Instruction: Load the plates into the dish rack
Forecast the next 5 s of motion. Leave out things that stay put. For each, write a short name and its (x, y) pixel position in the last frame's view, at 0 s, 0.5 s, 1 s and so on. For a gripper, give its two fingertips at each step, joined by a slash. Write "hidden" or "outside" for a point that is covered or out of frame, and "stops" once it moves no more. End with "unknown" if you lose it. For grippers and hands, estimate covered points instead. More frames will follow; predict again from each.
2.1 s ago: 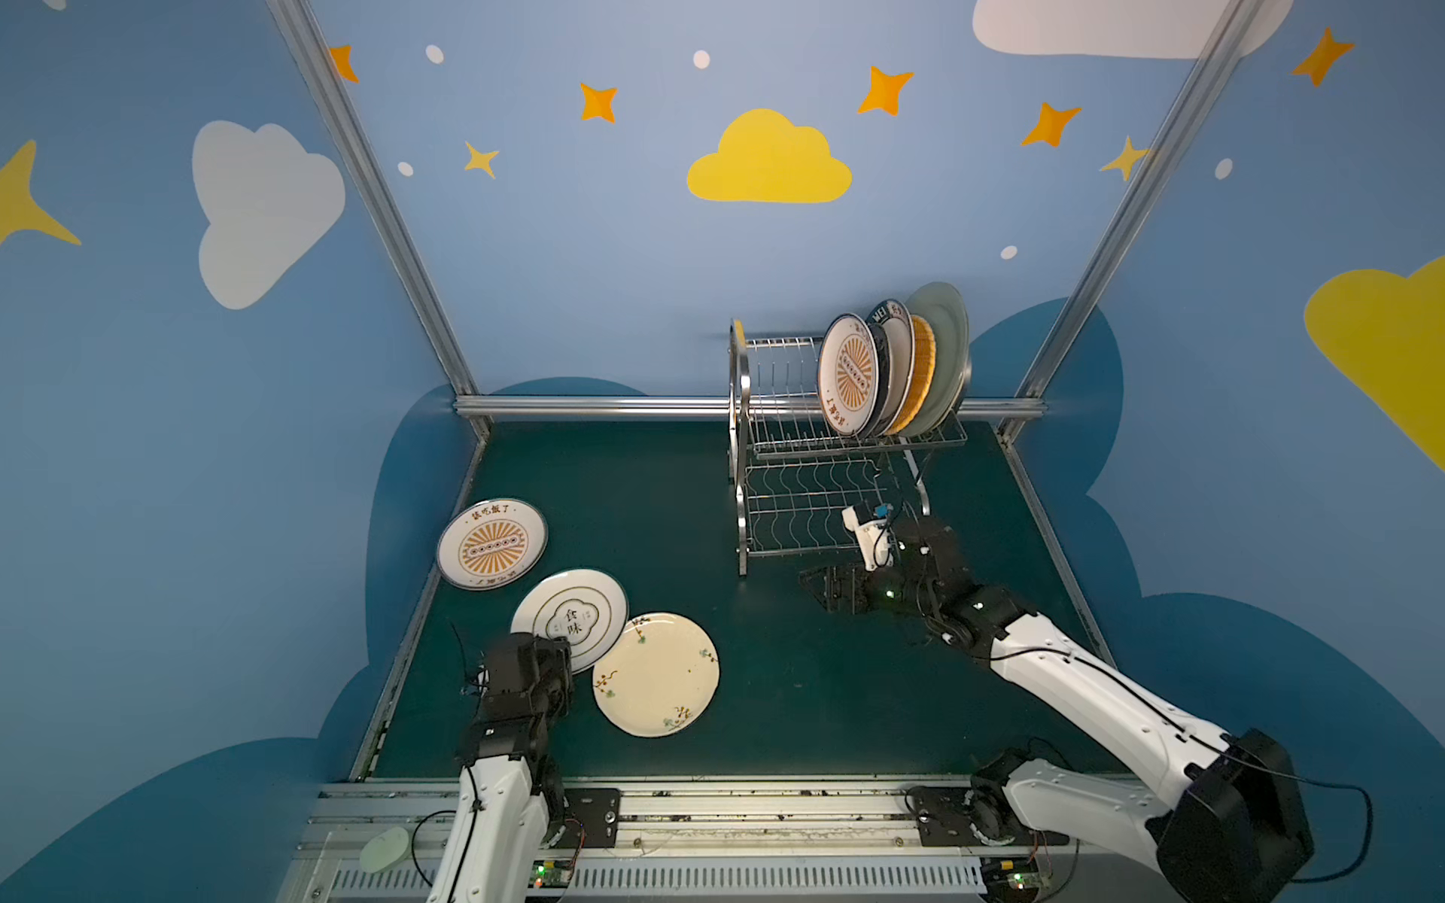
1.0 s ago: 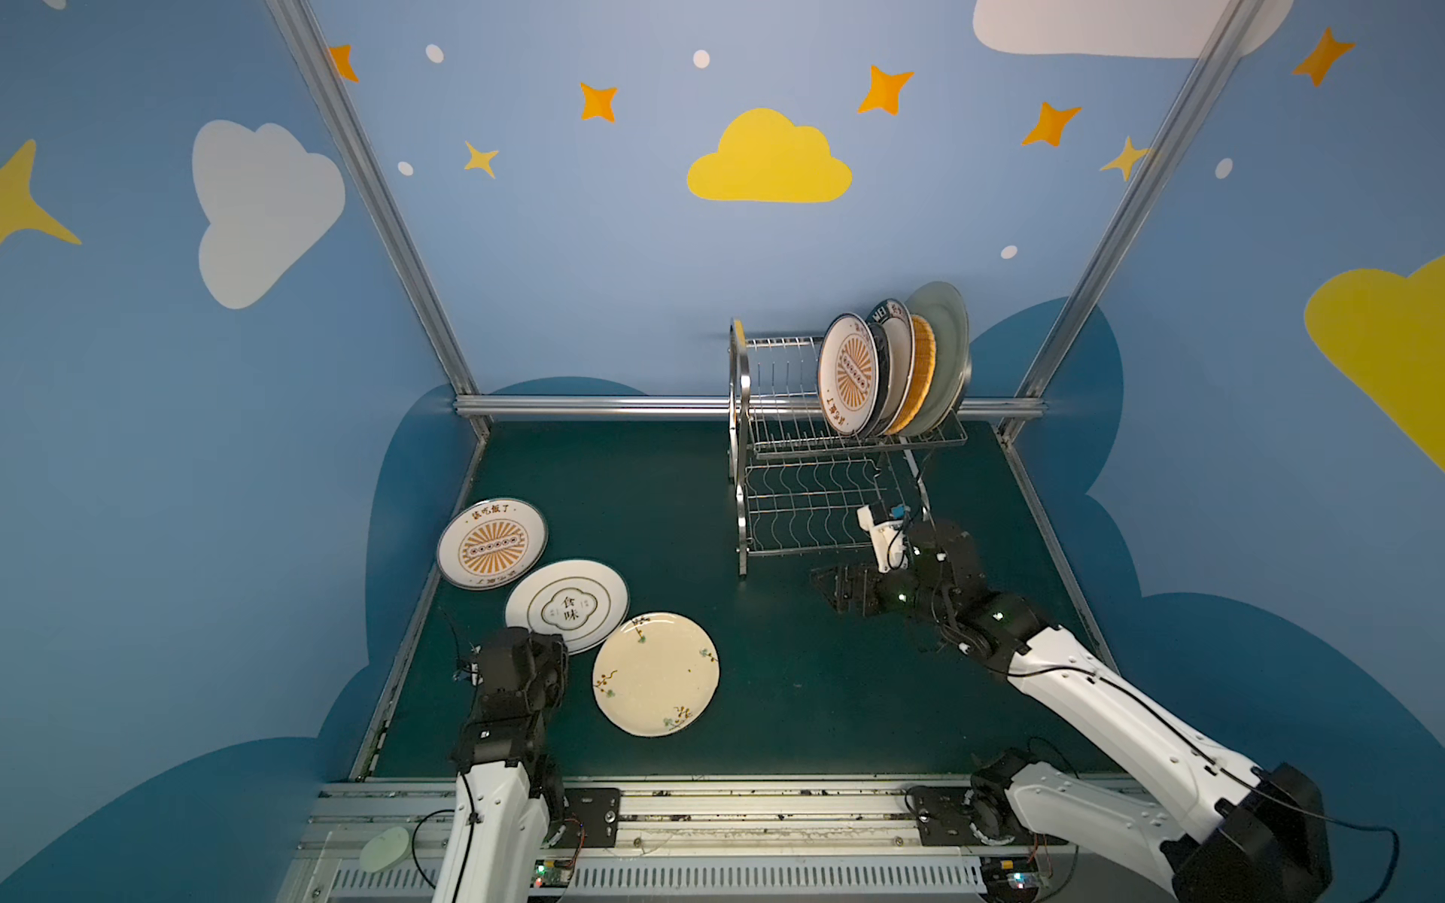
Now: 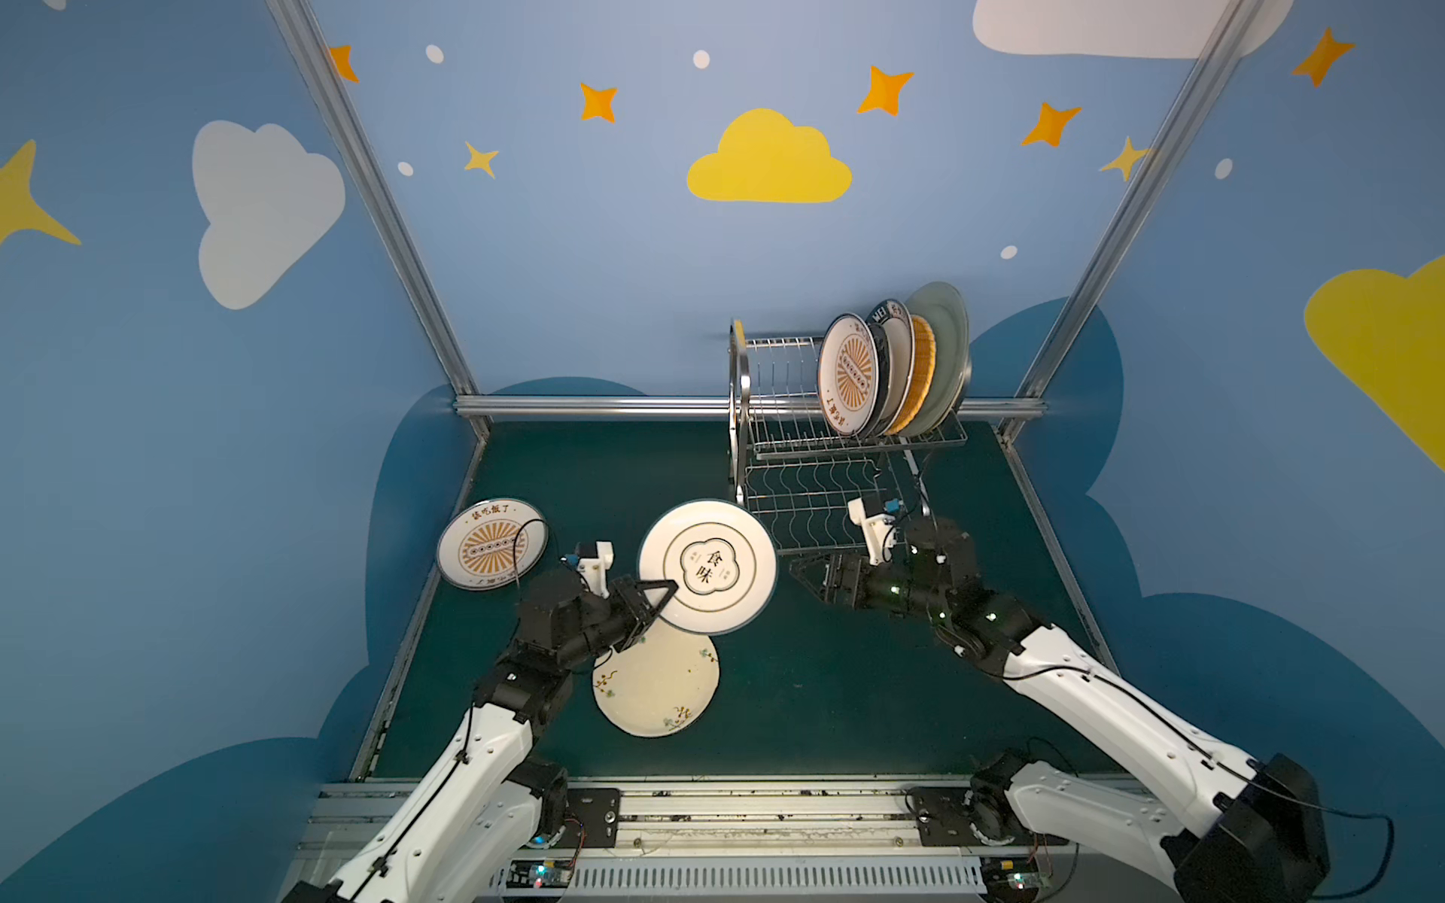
white plate with black emblem: (707, 567) (733, 548) (743, 523) (753, 498) (779, 395) (815, 322) (815, 336) (822, 349) (830, 360) stops
left gripper: (675, 585)/(671, 596) (688, 576)/(683, 590) (681, 570)/(675, 589) (673, 564)/(667, 587) (672, 587)/(651, 634) (674, 600)/(645, 657) (674, 596)/(642, 651) (670, 589)/(644, 634) (664, 582)/(645, 619) stops
right gripper: (792, 562)/(802, 587) (790, 554)/(798, 569) (796, 531)/(803, 546) (802, 509)/(809, 523) (825, 415)/(831, 431) (850, 350)/(857, 361) (822, 366)/(835, 366) (821, 373)/(834, 373) stops

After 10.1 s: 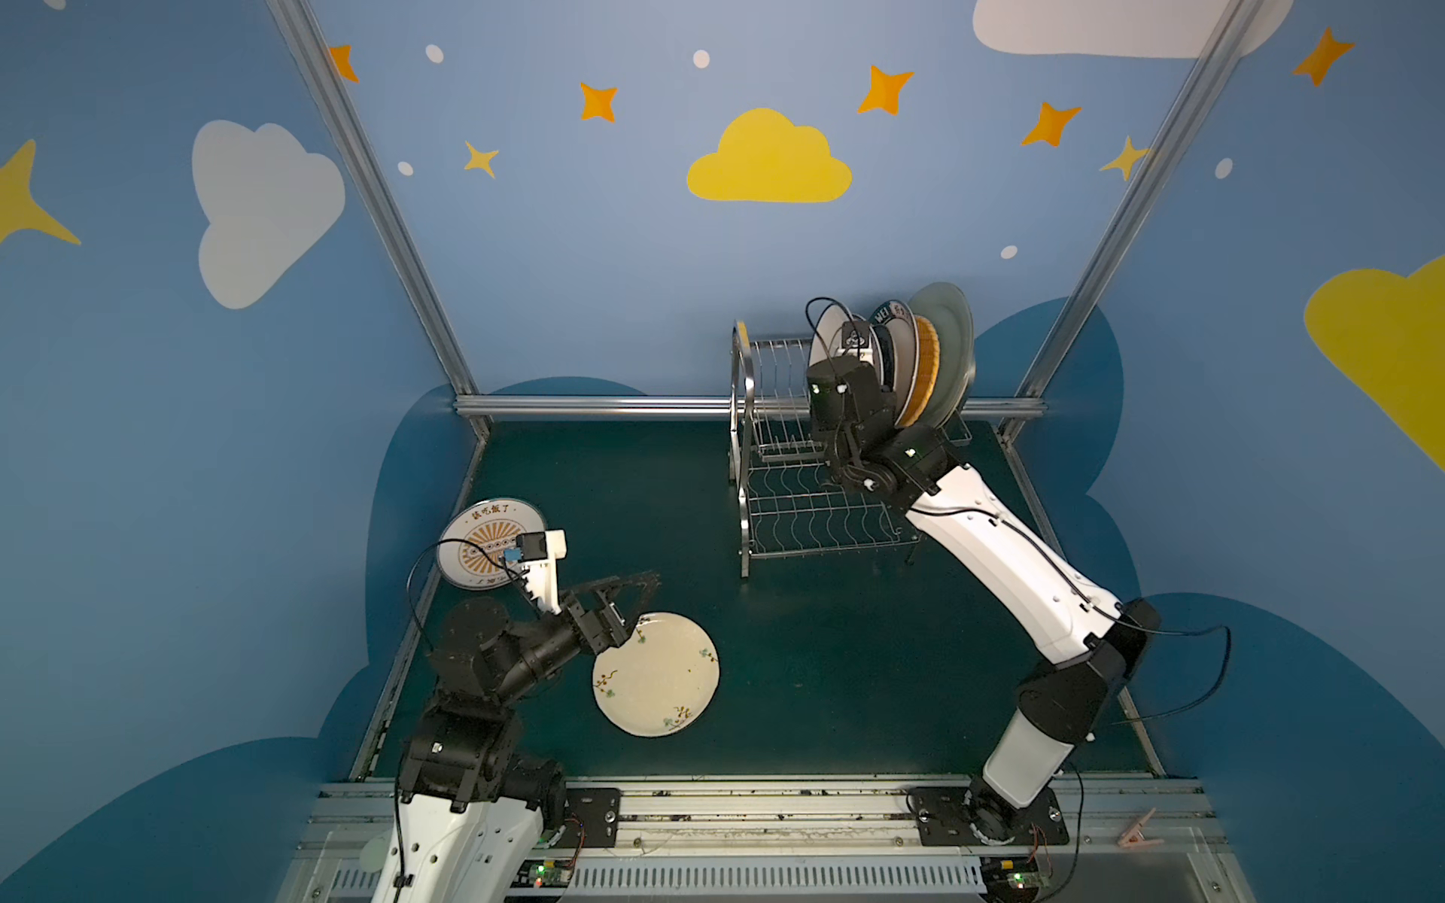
cream floral plate: (655, 675) (655, 675) (655, 675) (655, 675) (655, 675) (665, 669) (687, 654) (704, 641) (721, 630) (712, 621) (697, 614)
left gripper: (657, 576)/(643, 610) (654, 572)/(642, 603) (650, 569)/(641, 596) (596, 614)/(607, 630) (612, 659)/(612, 675) (633, 659)/(628, 672) (655, 656)/(648, 668) (671, 648)/(664, 659) (682, 637)/(675, 648) (674, 636)/(668, 646) (661, 637)/(656, 647)
right gripper: (822, 388)/(838, 388) (821, 392)/(843, 391) (820, 395)/(849, 393) (838, 470)/(858, 497) (826, 567)/(840, 596) (811, 578)/(823, 607) (800, 583)/(811, 609) (795, 586)/(807, 608) (797, 589)/(808, 611) (780, 591)/(790, 610) (758, 594)/(766, 609)

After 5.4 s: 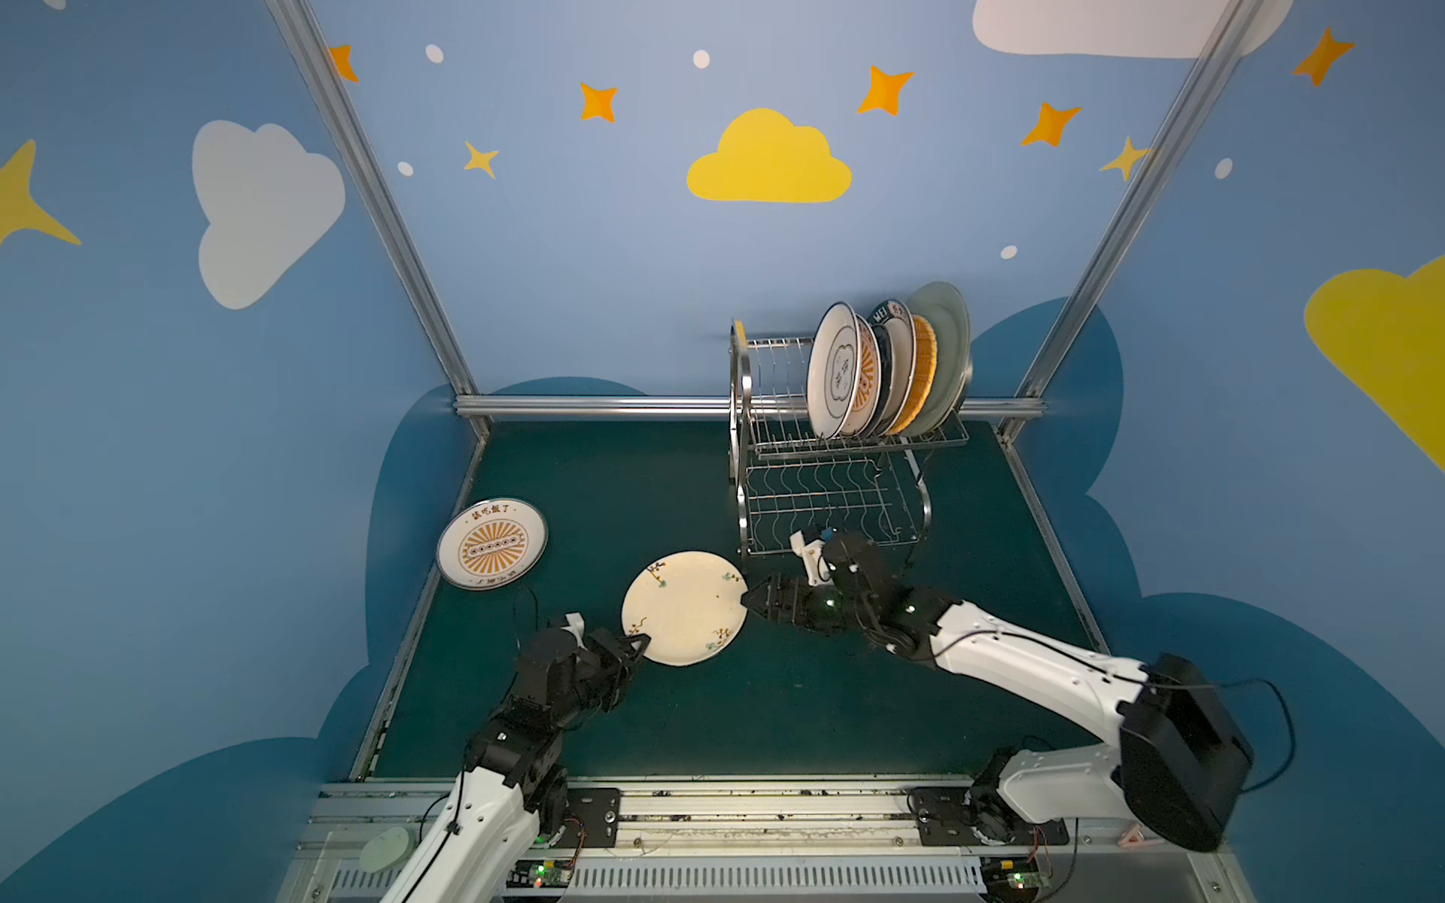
cream floral plate: (684, 607) (682, 600) (680, 591) (690, 582) (666, 475) (720, 333) (769, 325) (804, 330) (809, 348) (815, 363) (819, 369)
left gripper: (650, 639)/(646, 648) (648, 632)/(643, 641) (643, 623)/(639, 634) (633, 591)/(636, 607) (629, 591)/(625, 623) (645, 608)/(630, 650) (646, 612)/(629, 657) stops
right gripper: (741, 596)/(747, 607) (709, 591)/(720, 603) (718, 591)/(727, 600) (730, 579)/(739, 591) (714, 481)/(723, 495) (768, 354)/(776, 369) (786, 352)/(798, 360) (790, 363)/(806, 363) (796, 369)/(812, 369) (802, 375)/(817, 375) (803, 379)/(819, 379)

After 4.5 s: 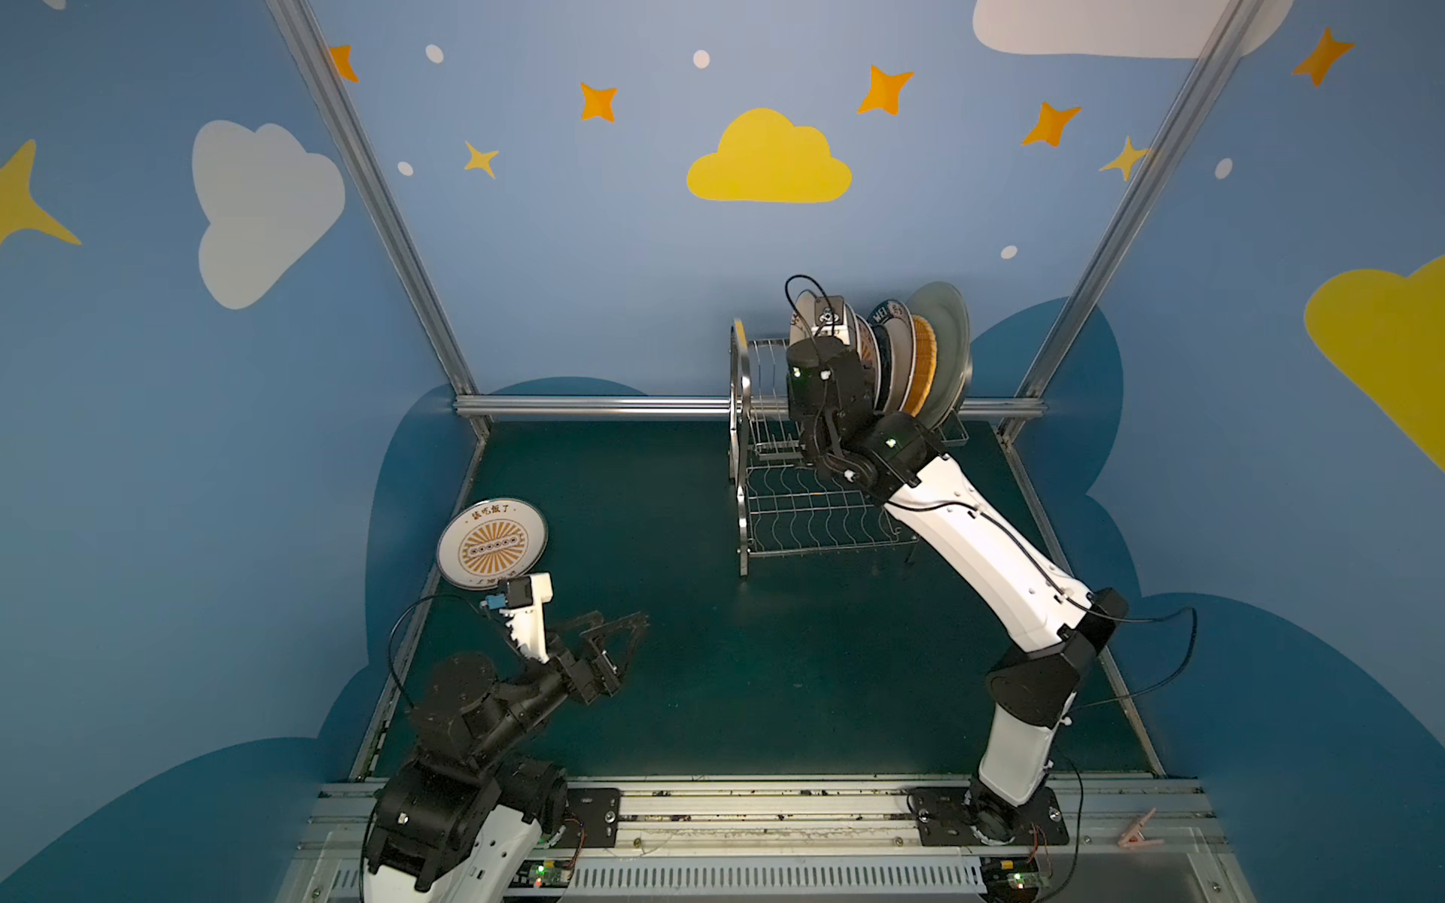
white plate with orange sunburst: (492, 544) (492, 544) (492, 544) (492, 544) (492, 544) (492, 544) (492, 544) (492, 544) (492, 542) (490, 535) (547, 507)
left gripper: (643, 614)/(625, 664) (643, 614)/(625, 664) (643, 613)/(625, 661) (641, 607)/(627, 649) (624, 591)/(621, 618) (560, 558)/(578, 569) (490, 573)/(503, 578) (481, 562)/(488, 573) (481, 560)/(485, 573) (485, 567)/(490, 578) (548, 546)/(547, 557)
right gripper: (802, 375)/(817, 375) (803, 379)/(819, 379) (804, 379)/(825, 379) (805, 376)/(832, 376) (812, 392)/(841, 398) (844, 499)/(858, 537) (808, 585)/(826, 619) stops

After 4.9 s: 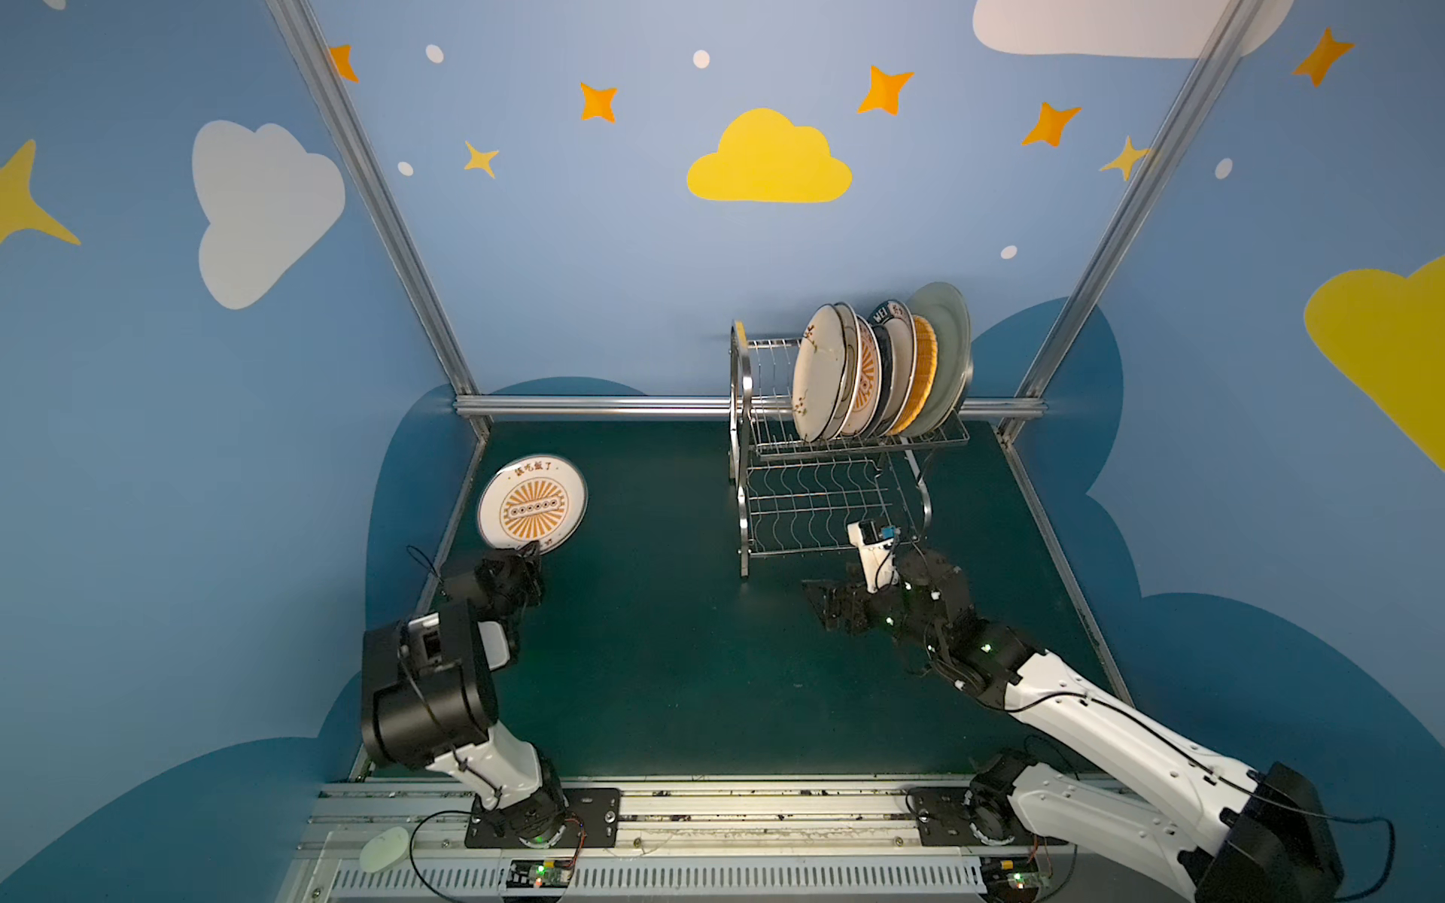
white plate with orange sunburst: (531, 506) (614, 512) (722, 555) (730, 562) (738, 568) (754, 562) (766, 448) (779, 334) (814, 293) (802, 321) (796, 356)
left gripper: (535, 544)/(535, 555) (598, 553)/(596, 564) (686, 587)/(680, 598) (695, 588)/(688, 599) (704, 589)/(697, 600) (682, 569)/(682, 587) (656, 576)/(655, 596) (631, 583)/(629, 605) stops
right gripper: (802, 582)/(817, 612) (820, 571)/(833, 600) (781, 569)/(795, 589) (783, 568)/(794, 585) (786, 567)/(793, 580) (799, 560)/(806, 573) (800, 465)/(809, 476) (801, 371)/(812, 378) (811, 334)/(824, 339) (792, 354)/(806, 354) (785, 375)/(799, 375)

